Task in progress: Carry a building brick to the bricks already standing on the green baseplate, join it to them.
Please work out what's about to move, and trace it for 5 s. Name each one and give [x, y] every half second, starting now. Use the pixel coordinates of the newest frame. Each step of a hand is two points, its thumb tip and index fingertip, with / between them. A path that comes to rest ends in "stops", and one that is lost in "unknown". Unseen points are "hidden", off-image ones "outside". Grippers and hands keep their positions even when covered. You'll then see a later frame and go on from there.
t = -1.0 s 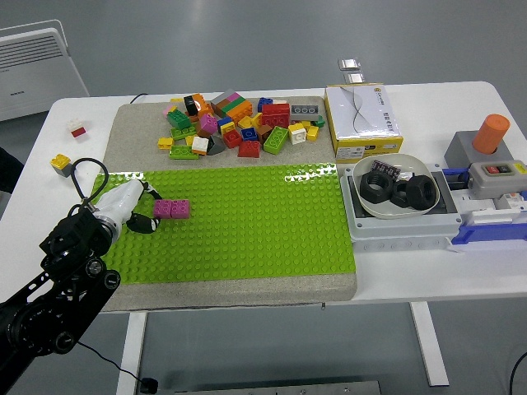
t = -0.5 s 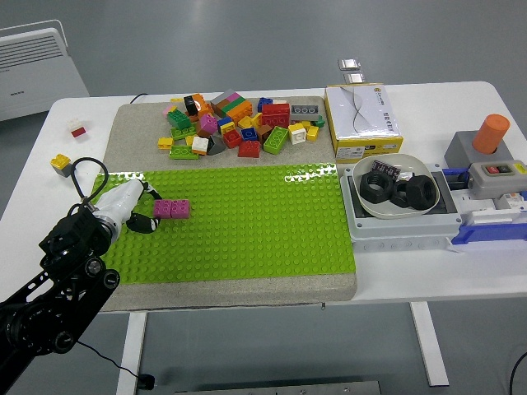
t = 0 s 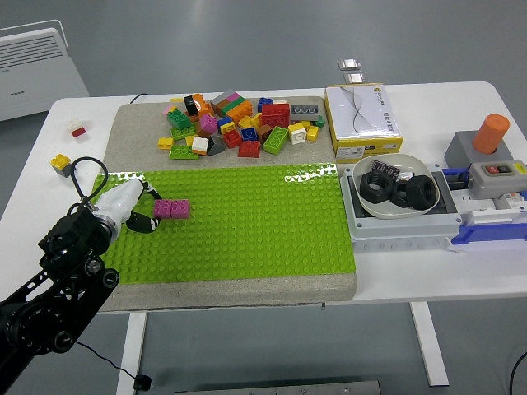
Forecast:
white and black robot hand: [158, 219]/[161, 199] [158, 219]/[160, 200] [158, 219]/[160, 200] [155, 219]/[156, 188] [161, 226]/[161, 197] [174, 232]/[167, 204] [174, 231]/[168, 205] [175, 232]/[168, 205] [170, 215]/[162, 188] [111, 228]/[114, 204] [101, 216]/[103, 180]

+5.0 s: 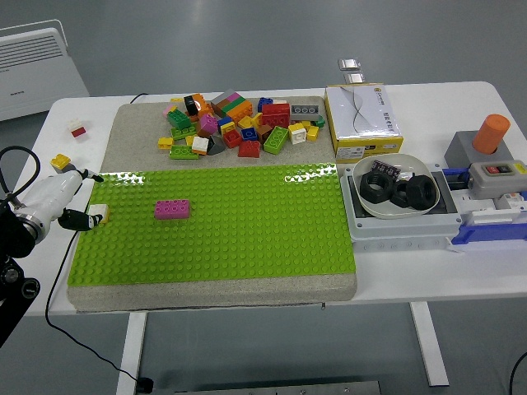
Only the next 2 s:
white and black robot hand: [101, 216]/[103, 180] [114, 206]/[117, 179] [120, 206]/[123, 179] [114, 214]/[118, 189] [104, 222]/[107, 198]

